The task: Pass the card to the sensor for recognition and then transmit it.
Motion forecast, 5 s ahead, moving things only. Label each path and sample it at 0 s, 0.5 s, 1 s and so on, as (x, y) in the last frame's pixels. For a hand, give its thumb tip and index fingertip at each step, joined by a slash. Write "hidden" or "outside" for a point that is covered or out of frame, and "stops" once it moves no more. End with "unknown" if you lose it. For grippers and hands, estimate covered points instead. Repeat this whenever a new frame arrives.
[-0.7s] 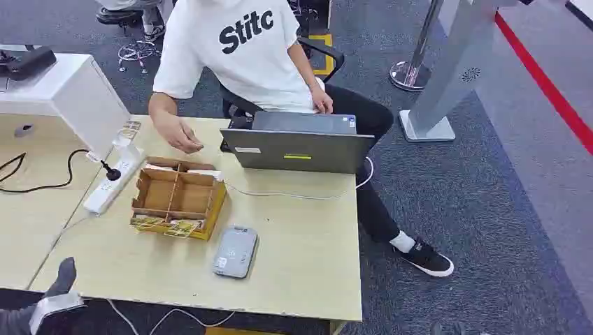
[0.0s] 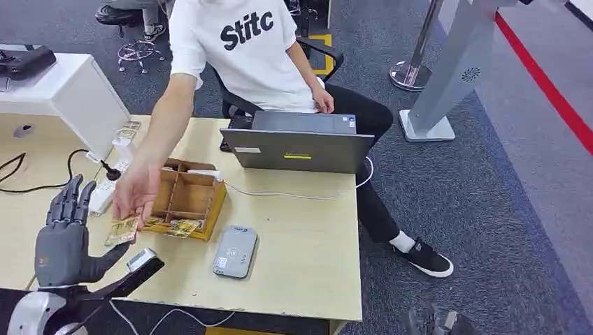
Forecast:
yellow patterned card: (122, 230) (121, 216) (120, 201) (156, 215) (192, 229) (228, 243) (224, 244) (205, 223) (176, 195) (158, 191) (159, 173)
left robot hand: (127, 243)/(92, 183) (124, 224)/(103, 187) (120, 205)/(115, 191) (156, 219)/(152, 204) (192, 233)/(189, 218) (228, 247)/(226, 231) (224, 249)/(223, 232) (205, 228)/(202, 213) (174, 200)/(168, 186) (158, 195)/(151, 181) (161, 202)/(152, 172)
right robot hand: (432, 308)/(413, 310) (423, 302)/(403, 306) (415, 296)/(393, 303) (411, 294)/(389, 301) (408, 292)/(385, 300) (404, 290)/(382, 298) stops
human hand on the left: (141, 225)/(124, 218) (137, 214)/(121, 214) (132, 204)/(119, 209) (152, 185)/(141, 191) (171, 167)/(164, 173) (191, 148)/(187, 155) (193, 148)/(190, 155) (185, 145)/(182, 151) (169, 151)/(164, 159) (167, 185)/(158, 192) (165, 168)/(156, 175)

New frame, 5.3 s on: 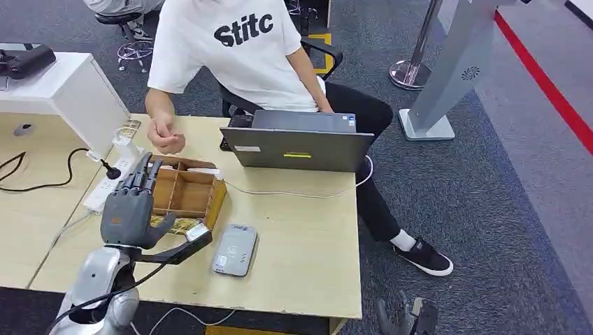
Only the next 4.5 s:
yellow patterned card: (170, 140) (215, 151) (213, 155) stops
yellow patterned card: (184, 226) (184, 226) (184, 226) (184, 226) (184, 226) (184, 226) (177, 212) (168, 194) (162, 184) (154, 177)
left robot hand: (172, 216)/(158, 162) (199, 237)/(198, 179) (200, 246)/(204, 191) (188, 252)/(196, 199) (182, 248)/(191, 198) (183, 242)/(190, 207) (174, 223)/(176, 200) (161, 202)/(159, 188) (153, 192)/(147, 182) (156, 204)/(124, 184)
human hand on the left: (174, 139)/(173, 145) (213, 148)/(209, 156) (212, 152)/(208, 159) (198, 140)/(187, 145) (190, 155)/(175, 160) (191, 155)/(176, 160) (182, 150)/(164, 161) (172, 144)/(148, 162) (165, 164)/(147, 177) (155, 177)/(145, 186)

